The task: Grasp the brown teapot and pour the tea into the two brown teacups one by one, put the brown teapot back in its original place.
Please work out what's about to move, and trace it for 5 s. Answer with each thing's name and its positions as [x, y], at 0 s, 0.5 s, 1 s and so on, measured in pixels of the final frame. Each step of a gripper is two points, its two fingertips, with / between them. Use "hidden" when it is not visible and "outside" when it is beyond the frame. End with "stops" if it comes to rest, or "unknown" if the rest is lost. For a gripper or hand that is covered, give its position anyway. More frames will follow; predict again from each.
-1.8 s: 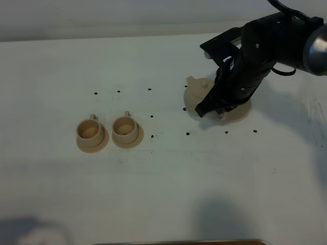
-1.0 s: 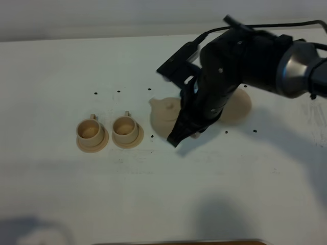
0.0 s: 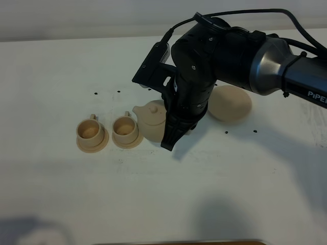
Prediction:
brown teapot: [155, 121] [149, 114] [148, 114] [148, 115] [148, 117] [148, 118] [148, 118] [148, 114] [146, 114] [145, 113] [145, 110]
black robot gripper: [175, 131]/[178, 125] [170, 123]/[173, 117] [170, 122]/[173, 116] [170, 122]/[172, 116] [171, 122]/[172, 116] [171, 122]/[173, 116] [171, 122]/[172, 115] [172, 117]/[172, 111] [169, 116]/[169, 110] [169, 114]/[168, 108] [169, 111]/[168, 105]

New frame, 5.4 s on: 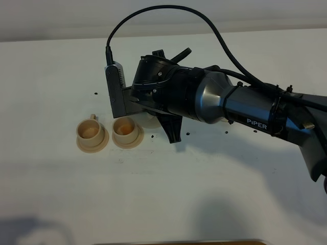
brown teapot: [146, 110] [146, 111] [146, 111] [146, 110] [145, 110] [145, 109] [145, 107] [144, 105] [144, 104] [144, 102] [144, 101]
black robot gripper: [169, 110]/[168, 104] [169, 110]/[168, 104] [169, 109]/[167, 103] [169, 109]/[167, 102] [169, 108]/[167, 101] [168, 106]/[166, 100] [168, 104]/[165, 98] [168, 101]/[164, 96] [167, 100]/[163, 94] [167, 97]/[163, 92] [167, 96]/[163, 91]

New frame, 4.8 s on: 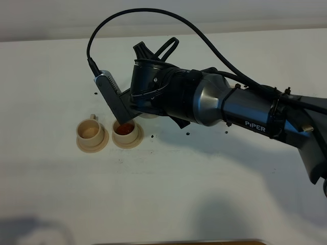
black robot gripper: [167, 96]/[163, 91] [166, 96]/[162, 91] [166, 96]/[162, 91] [165, 96]/[161, 91] [164, 97]/[160, 91] [163, 97]/[159, 92] [163, 97]/[159, 92] [164, 97]/[159, 92] [164, 99]/[160, 93] [165, 100]/[161, 95] [167, 107]/[167, 101]

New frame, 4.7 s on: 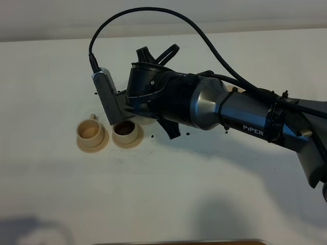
brown teapot: [142, 106] [146, 104] [145, 116] [145, 134] [149, 143] [144, 139] [134, 126] [123, 123] [118, 123] [110, 111] [108, 108]
black robot gripper: [166, 104]/[163, 97] [168, 109]/[169, 103] [166, 127]/[169, 121] [165, 146]/[169, 140] [167, 156]/[172, 150] [165, 151]/[168, 145] [159, 135]/[161, 129] [148, 128]/[149, 121] [142, 125]/[142, 118] [134, 111]/[133, 104] [131, 106]/[129, 99]

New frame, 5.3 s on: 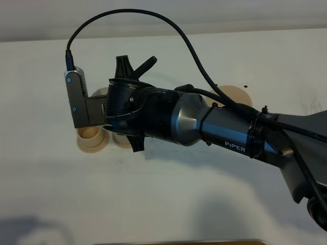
brown teapot: [107, 106] [106, 105] [105, 105] [104, 103] [103, 101] [103, 100] [101, 99] [101, 100] [102, 102] stops
black robot gripper: [129, 103]/[127, 97] [126, 100]/[123, 94] [124, 98]/[120, 92] [121, 95]/[117, 90] [120, 93]/[116, 88] [120, 91]/[116, 86] [119, 90]/[114, 86] [119, 91]/[114, 87] stops

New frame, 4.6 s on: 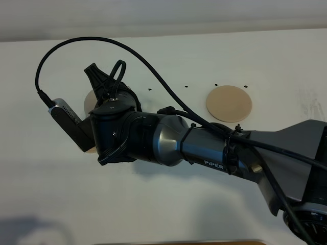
brown teapot: [103, 104] [103, 103] [103, 103] [103, 103] [103, 102] [103, 101] [102, 101] [101, 98] stops
black robot gripper: [120, 93]/[115, 89] [120, 93]/[115, 89] [121, 93]/[116, 89] [121, 92]/[116, 88] [121, 91]/[115, 87] [120, 90]/[115, 86] [120, 89]/[115, 85] [118, 86]/[113, 83] stops

